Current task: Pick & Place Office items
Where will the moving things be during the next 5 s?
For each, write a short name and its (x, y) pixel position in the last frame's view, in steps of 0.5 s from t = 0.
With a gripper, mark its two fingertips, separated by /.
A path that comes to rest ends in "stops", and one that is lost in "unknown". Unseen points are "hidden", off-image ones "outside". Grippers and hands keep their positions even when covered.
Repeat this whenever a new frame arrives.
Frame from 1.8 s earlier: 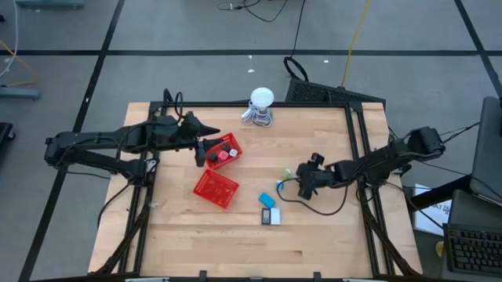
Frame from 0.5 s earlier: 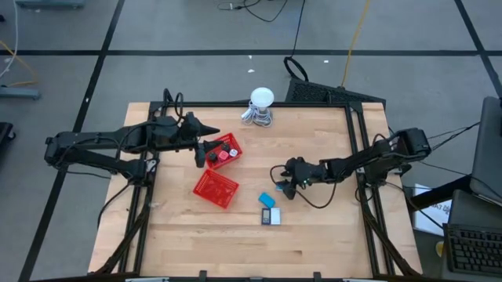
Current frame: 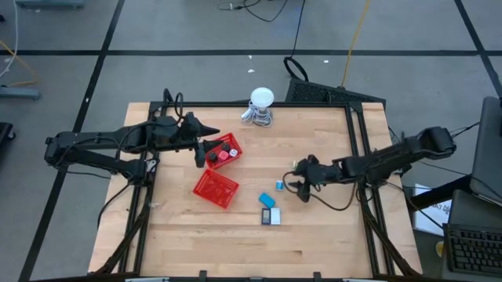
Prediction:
green bottle with white cap: (297, 166) (299, 164) (299, 165) (298, 165) (295, 164) (276, 154) (275, 156) (273, 158) (272, 159) (273, 157) (260, 145)
robot's left gripper: (220, 131)/(224, 140) (221, 132)/(223, 139) (221, 130)/(224, 139) (222, 127)/(225, 137) (222, 128)/(225, 136) (236, 134)/(239, 140) (260, 153)/(262, 160) (269, 155)/(273, 164) (270, 155)/(274, 163) (270, 153)/(273, 157) (264, 144)/(266, 148)
robot's right gripper: (288, 183)/(291, 175) (297, 169)/(300, 159) (297, 168)/(300, 159) (293, 170)/(296, 161) (290, 166)/(291, 160) (273, 157)/(275, 150) (270, 164)/(271, 157) (271, 164)/(272, 157) (271, 162)/(272, 155) (271, 160)/(272, 154) (271, 159)/(276, 148)

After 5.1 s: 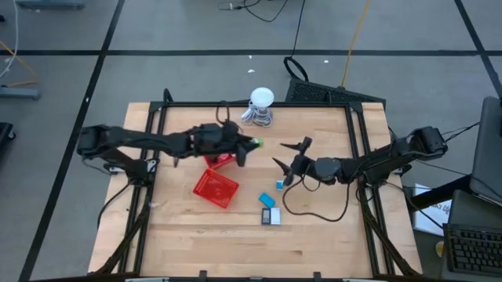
green bottle with white cap: (256, 142) hidden hidden hidden hidden hidden hidden hidden (213, 133) (220, 151) (219, 174)
robot's left gripper: (256, 140)/(258, 144) (208, 139)/(213, 143) (210, 142)/(216, 146) (214, 148)/(220, 151) (215, 148)/(220, 152) (215, 148)/(220, 151) (215, 148)/(220, 151) (212, 136)/(217, 139) (208, 126)/(212, 130) (221, 150)/(221, 155) (223, 171)/(220, 179)

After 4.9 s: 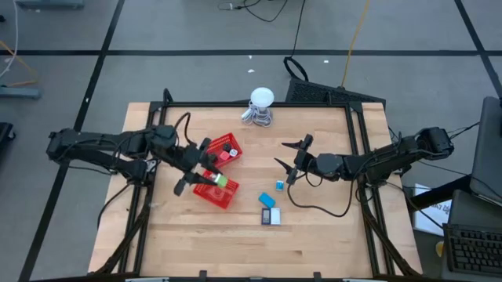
green bottle with white cap: (220, 180) (217, 151) (217, 147) hidden hidden hidden hidden hidden hidden (218, 157) (218, 157)
robot's left gripper: (222, 175)/(218, 183) (217, 148)/(220, 154) (214, 145)/(218, 150) (215, 149)/(219, 153) (216, 148)/(220, 152) (215, 152)/(219, 156) (213, 152)/(221, 160) (214, 148)/(222, 157) (219, 134)/(227, 141) stops
robot's right gripper: (275, 157)/(281, 144) (274, 157)/(281, 144) (274, 157)/(281, 144) (274, 157)/(281, 144) (274, 157)/(281, 144) (274, 157)/(281, 144) (274, 160)/(279, 147) (273, 163)/(278, 149) (274, 194)/(275, 182) (277, 196)/(280, 184) (277, 182)/(283, 172)

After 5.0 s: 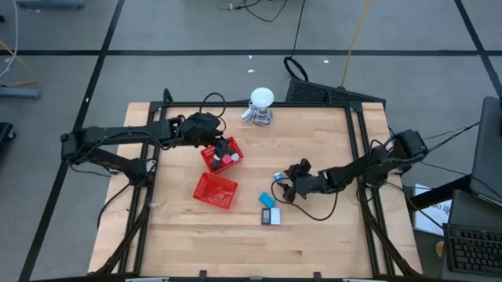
blue bottle with white cap: (278, 177) (278, 177) (277, 170) (276, 161) (277, 160) (277, 160) (277, 161) (274, 165) (274, 162) (274, 161) hidden
robot's left gripper: (223, 133)/(231, 141) (224, 134)/(231, 141) (227, 136)/(234, 143) (246, 142)/(252, 148) (272, 159)/(275, 165) (272, 159)/(275, 163) (273, 160)/(275, 164) (273, 158)/(276, 163) (273, 159)/(275, 163) (272, 155)/(273, 159) (228, 137)/(232, 141)
robot's right gripper: (277, 183)/(283, 172) (275, 182)/(281, 172) (274, 175)/(276, 169) (275, 163)/(277, 157) (275, 162)/(277, 156) (275, 164)/(277, 158) (276, 163)/(278, 157) (272, 165)/(274, 158) (272, 164)/(274, 158) (271, 166)/(274, 156) (278, 166)/(283, 152)

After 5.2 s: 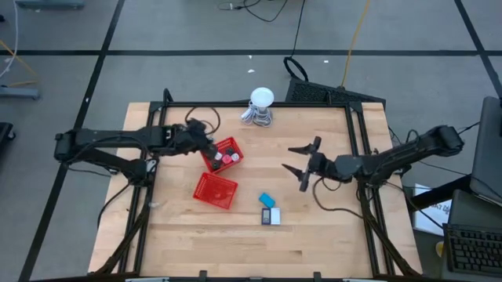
robot's left gripper: (208, 137)/(213, 140) (202, 146)/(208, 149) (205, 152)/(210, 155) (210, 155)/(216, 159) (210, 154)/(216, 157) (212, 157)/(217, 160) (212, 156)/(222, 163) (216, 142)/(226, 152) (226, 147)/(230, 163) (223, 155)/(224, 172) (199, 149)/(200, 165)
robot's right gripper: (283, 164)/(287, 149) (288, 161)/(293, 147) (288, 161)/(293, 147) (288, 161)/(293, 147) (288, 161)/(293, 147) (288, 161)/(293, 147) (288, 161)/(293, 147) (288, 161)/(293, 147) (288, 165)/(292, 153) (272, 198)/(272, 184) (265, 205)/(268, 192)

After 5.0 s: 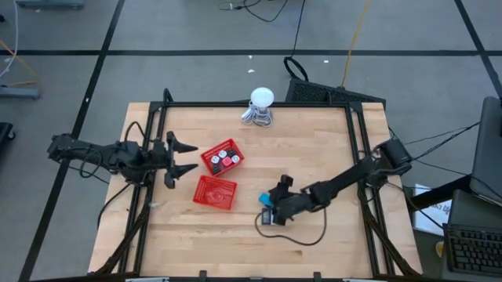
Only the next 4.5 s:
blue eraser: (267, 200) (268, 195) (271, 182) (269, 167) (261, 169) (262, 170) (262, 166) (250, 162) (224, 173) (209, 188)
robot's left gripper: (199, 149)/(200, 165) (200, 150)/(200, 165) (200, 150)/(200, 164) (217, 156)/(219, 167) (238, 161)/(242, 170) (259, 163)/(263, 175) (262, 165)/(264, 169) (250, 156)/(251, 159) (224, 175)/(225, 177) (208, 189)/(209, 191)
robot's right gripper: (265, 205)/(268, 192) (271, 199)/(274, 189) (274, 184)/(276, 176) (270, 166)/(271, 158) (262, 171)/(263, 163) (263, 172)/(264, 165) (264, 170)/(265, 163) (265, 173)/(270, 157) (284, 165)/(290, 148) (291, 161)/(298, 144)

